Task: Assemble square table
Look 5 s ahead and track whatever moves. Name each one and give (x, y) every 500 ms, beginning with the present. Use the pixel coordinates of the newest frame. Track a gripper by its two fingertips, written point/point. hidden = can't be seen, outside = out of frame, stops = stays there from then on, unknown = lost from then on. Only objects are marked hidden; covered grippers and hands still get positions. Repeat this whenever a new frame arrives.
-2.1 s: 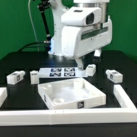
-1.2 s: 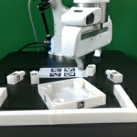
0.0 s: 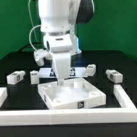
white square tabletop: (71, 94) (71, 94) (69, 95) (72, 96) (85, 97) (91, 98) stops
gripper: (60, 85)/(56, 77) (61, 92)/(58, 83) (59, 88)/(59, 87) (59, 88)/(59, 87) (74, 89)/(73, 88) (88, 90)/(88, 89) (88, 92)/(88, 88) (88, 95)/(88, 85) (90, 90)/(91, 81) (106, 76)/(112, 69) (105, 76)/(116, 70)

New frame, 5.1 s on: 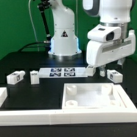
white table leg with tags: (115, 76) (115, 76) (115, 76) (115, 76) (115, 76) (115, 76) (115, 76) (114, 74) (111, 65) (110, 58) (115, 62)
gripper: (106, 75)/(118, 70) (112, 74)/(128, 70) (111, 74)/(127, 71) (110, 72)/(126, 70) (112, 75)/(127, 74) (109, 78)/(124, 76) (113, 77)/(120, 76) (113, 76)/(119, 75) (106, 62)/(113, 61) (106, 57)/(114, 55) (107, 56)/(115, 55)

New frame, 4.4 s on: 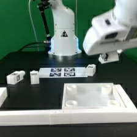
white table leg with tags: (109, 57) (114, 61) (118, 65) (120, 70) (117, 80) (117, 86) (116, 89) (116, 91) (112, 91) stops
gripper: (106, 61)/(114, 59) (107, 56)/(115, 54) (118, 61)/(127, 60) (115, 64)/(124, 63) (113, 75)/(122, 74) (112, 81)/(121, 79) (111, 85)/(120, 84) (111, 88)/(120, 86) (106, 89)/(125, 86) (105, 89)/(125, 85) (103, 89)/(123, 84)

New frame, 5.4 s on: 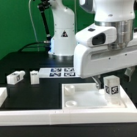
white table leg with tags: (112, 91) (113, 91) (115, 91) (116, 92) (116, 92) (116, 92) (117, 92) (118, 92) (118, 92) (118, 93) (117, 93)
gripper: (102, 88)/(123, 82) (109, 87)/(120, 84) (110, 87)/(122, 86) (110, 86)/(120, 88) (111, 86)/(119, 89) (108, 86)/(133, 88) (110, 89)/(134, 86) (115, 88)/(129, 87) (113, 88)/(125, 89) (112, 87)/(120, 90) (113, 87)/(123, 91)

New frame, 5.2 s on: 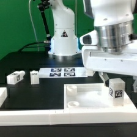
gripper: (111, 87)/(133, 90) (106, 89)/(132, 89) (109, 90)/(129, 89) (109, 90)/(120, 91) (110, 89)/(114, 93) (111, 87)/(127, 92) (107, 89)/(132, 90) (107, 91)/(130, 89) (111, 90)/(123, 90) (113, 89)/(120, 92) (115, 89)/(118, 93)

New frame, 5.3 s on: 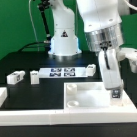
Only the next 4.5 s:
gripper: (117, 88)/(118, 93) (118, 86)/(118, 96) (120, 78)/(120, 88) (119, 76)/(119, 85) (120, 66)/(122, 74) (116, 63)/(123, 69) (104, 67)/(119, 70) (101, 69)/(121, 69) (90, 71)/(110, 69) (84, 72)/(103, 70)

